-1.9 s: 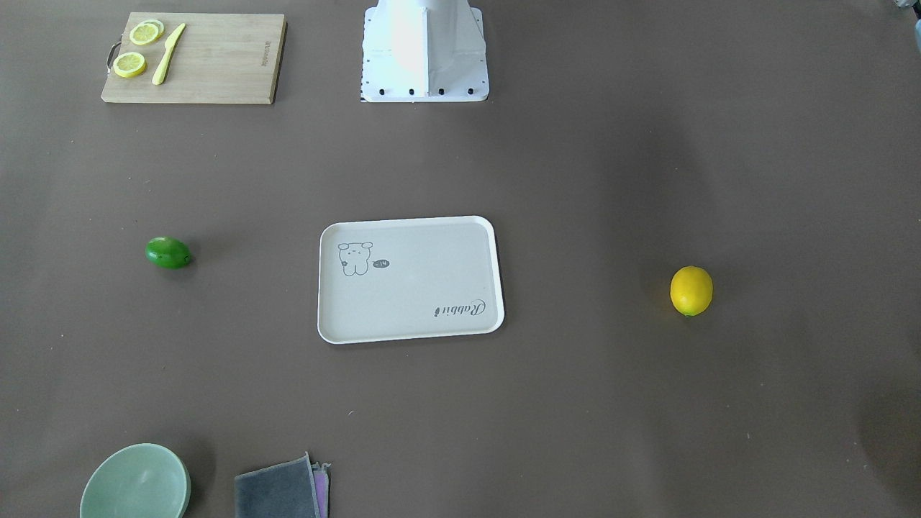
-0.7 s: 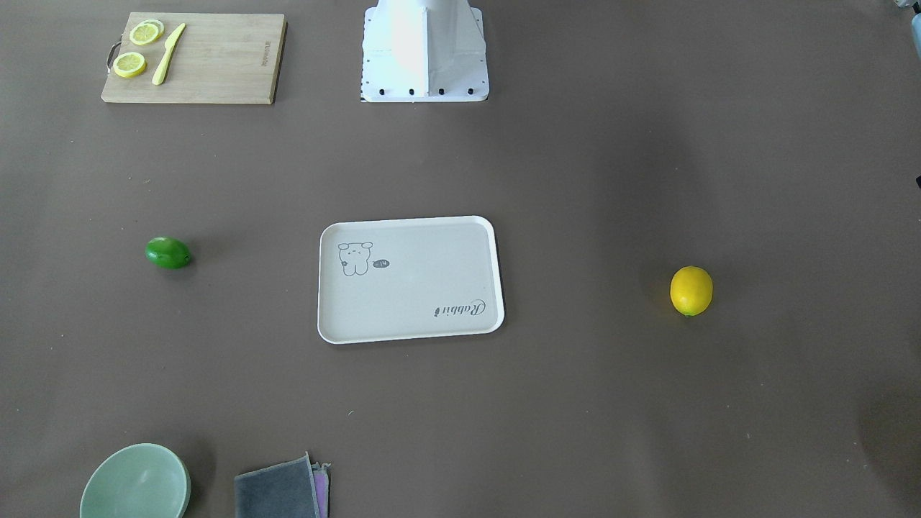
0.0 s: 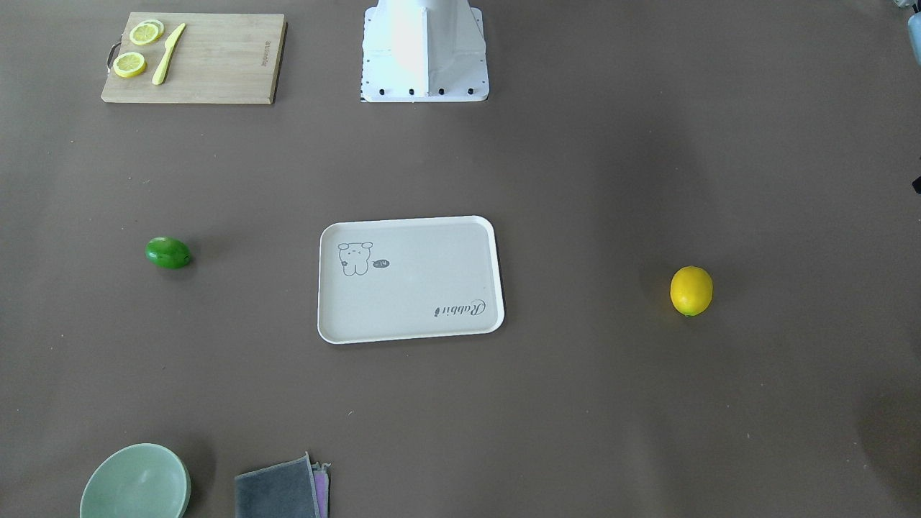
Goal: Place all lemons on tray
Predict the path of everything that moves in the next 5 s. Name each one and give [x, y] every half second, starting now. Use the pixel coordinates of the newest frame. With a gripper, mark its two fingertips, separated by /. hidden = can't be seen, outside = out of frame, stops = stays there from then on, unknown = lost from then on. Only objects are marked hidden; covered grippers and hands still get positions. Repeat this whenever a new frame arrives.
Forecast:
green lime: [168, 253] [168, 253] [168, 253] [168, 253] [168, 253] [168, 253] [167, 253] [211, 253] [261, 252] [299, 259] [335, 266]
yellow lemon: [691, 291] [691, 291] [691, 291] [691, 291] [691, 291] [691, 291] [691, 291] [691, 291] [691, 291] [632, 287] [568, 283]
robot's left gripper: outside/[920, 190] outside/[900, 193] [895, 223]/[838, 201] [839, 241]/[785, 213] [798, 255]/[747, 228] [786, 258]/[736, 232] [765, 268]/[717, 245] [746, 289]/[697, 267] [729, 296]/[681, 276] [710, 293]/[671, 276] [629, 288]/[594, 277]
robot's right gripper: outside outside [11, 206]/outside [125, 226]/[76, 266] [167, 230]/[126, 267] [180, 237]/[143, 273] [183, 246]/[159, 270] [196, 248]/[173, 272] [278, 245]/[252, 267] [334, 251]/[307, 268] [370, 263]/[342, 278]

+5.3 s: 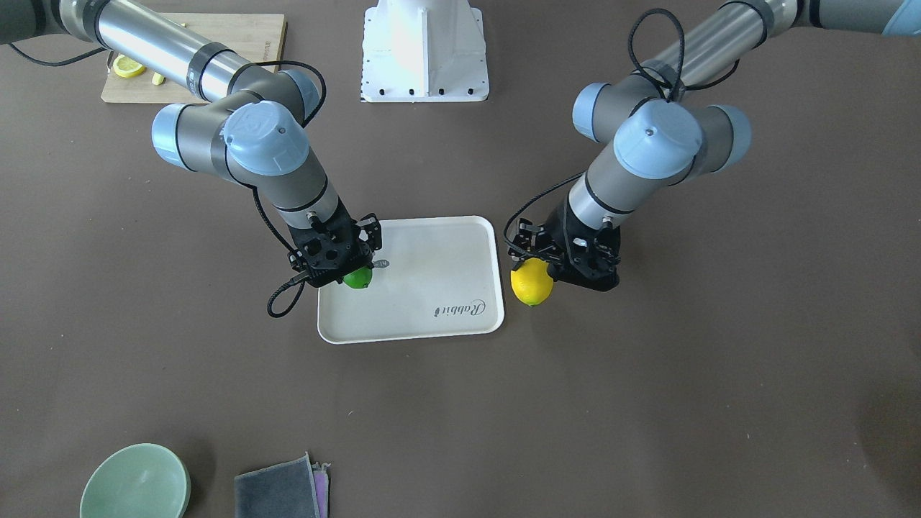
yellow lemon: [531, 281] [487, 276] [457, 274] stops
robot's left gripper: [553, 275]/[517, 265] [487, 268]/[451, 260] [492, 269]/[442, 257] [607, 283]/[554, 272] [828, 285]/[766, 269] outside/[866, 245] outside/[907, 231] outside/[908, 209] outside outside outside
robot's right gripper: [372, 267]/[344, 281] [364, 262]/[313, 283] [259, 266]/[203, 284] [115, 285]/[56, 289] outside outside outside outside stops

